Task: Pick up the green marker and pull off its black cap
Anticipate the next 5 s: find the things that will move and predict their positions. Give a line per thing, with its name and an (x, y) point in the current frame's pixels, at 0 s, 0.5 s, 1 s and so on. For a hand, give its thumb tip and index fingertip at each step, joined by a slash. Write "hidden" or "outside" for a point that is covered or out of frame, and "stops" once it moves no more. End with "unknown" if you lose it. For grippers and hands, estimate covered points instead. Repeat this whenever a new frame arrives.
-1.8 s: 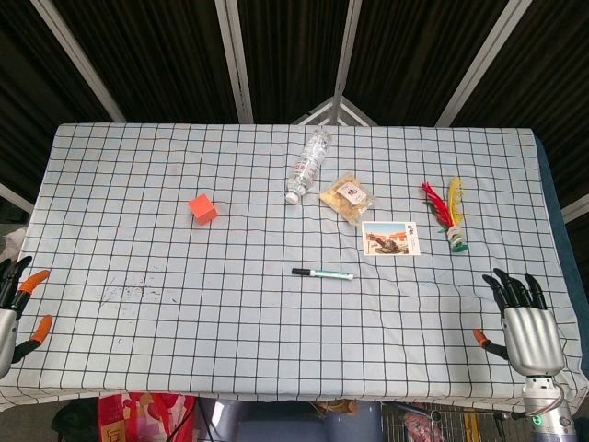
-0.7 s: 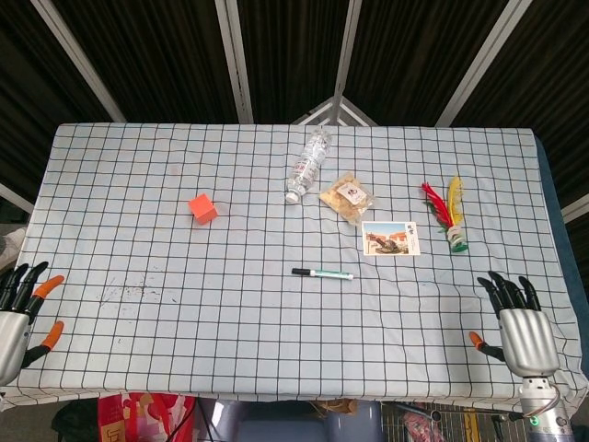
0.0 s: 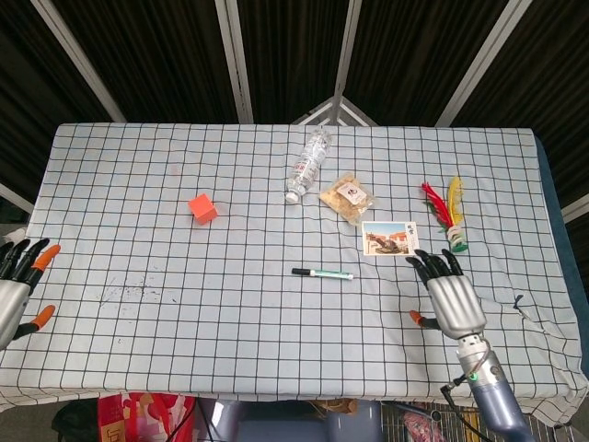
green marker: (329, 274) (329, 274) (329, 274) (329, 274) (329, 274) (330, 274) (330, 275) (330, 275) (326, 272) (324, 263) (326, 251)
black marker cap: (301, 272) (301, 272) (301, 272) (301, 272) (301, 272) (301, 272) (302, 273) (301, 273) (296, 270) (290, 263) (287, 250)
left robot hand: (52, 308)/(59, 248) (46, 296)/(50, 234) (40, 296)/(42, 235) (37, 294)/(41, 235) (34, 293)/(38, 234) (32, 292)/(34, 234) (32, 292)/(34, 233) (32, 291)/(35, 232) (34, 291)/(36, 232) (59, 285)/(64, 228) (104, 286)/(114, 236)
right robot hand: (412, 312)/(407, 259) (352, 311)/(345, 269) (326, 305)/(320, 270) (330, 292)/(328, 266) (333, 283)/(332, 265) (333, 280)/(332, 267) (333, 280)/(333, 269) (332, 279)/(332, 270) (329, 276)/(329, 266) (326, 269)/(326, 258) (329, 257)/(329, 245)

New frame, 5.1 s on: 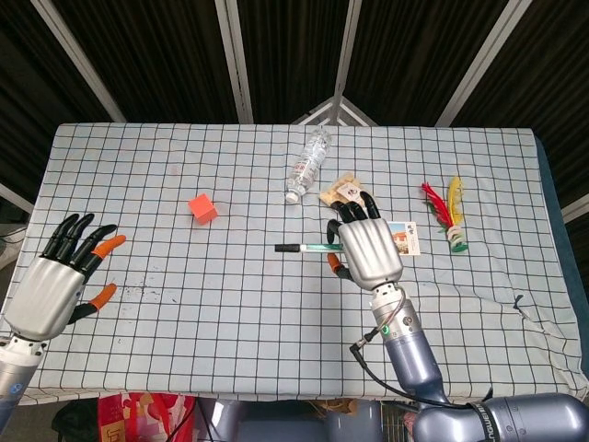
green marker: (327, 249) (313, 252) (303, 256) (293, 261) (285, 264) (283, 264) (287, 263) (287, 263) (287, 263) (288, 262) (292, 260)
black marker cap: (287, 248) (271, 254) (260, 258) (249, 263) (241, 267) (240, 268) (243, 266) (243, 266) (243, 265) (243, 264) (239, 263)
left robot hand: (114, 286)/(124, 239) (153, 287)/(165, 247) (185, 284)/(195, 253) (213, 282)/(223, 257) (233, 280)/(242, 260) (239, 276)/(246, 262) (236, 273)/(240, 261) (235, 271)/(237, 261) (235, 270)/(235, 262) (235, 269)/(234, 262) (230, 268)/(229, 260)
right robot hand: (330, 255)/(330, 242) (318, 260)/(318, 247) (308, 264)/(307, 250) (297, 268)/(296, 254) (288, 271)/(288, 257) (288, 270)/(287, 257) (291, 269)/(290, 256) (291, 270)/(290, 257) (291, 270)/(290, 257) (292, 269)/(291, 256) (297, 267)/(297, 254)

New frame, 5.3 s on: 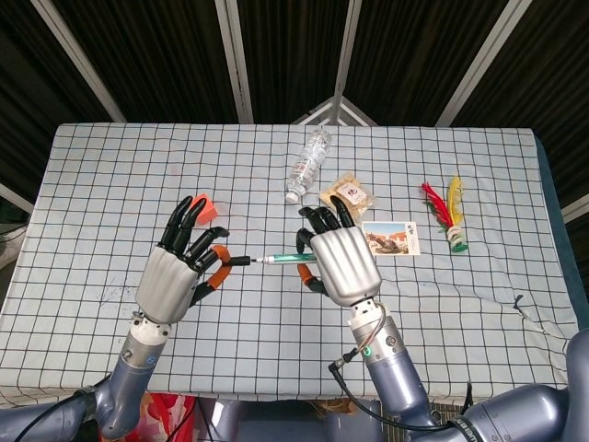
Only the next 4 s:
green marker: (294, 259) (317, 269) (332, 288) (334, 300) (334, 307) stops
black marker cap: (237, 262) (196, 259) (177, 274) (187, 287) (201, 288) stops
left robot hand: (227, 267)/(226, 259) (188, 265)/(185, 257) (171, 279)/(168, 271) (182, 292)/(179, 284) (198, 295)/(200, 282) (197, 293)/(205, 269) (170, 285)/(179, 255) (118, 276)/(127, 240) (62, 276)/(72, 240)
right robot hand: (301, 265)/(300, 252) (325, 275)/(324, 263) (340, 294)/(339, 283) (341, 306)/(340, 295) (340, 312)/(339, 303) (337, 315)/(336, 305) (345, 316)/(340, 292) (380, 309)/(368, 257) (448, 284)/(443, 232)

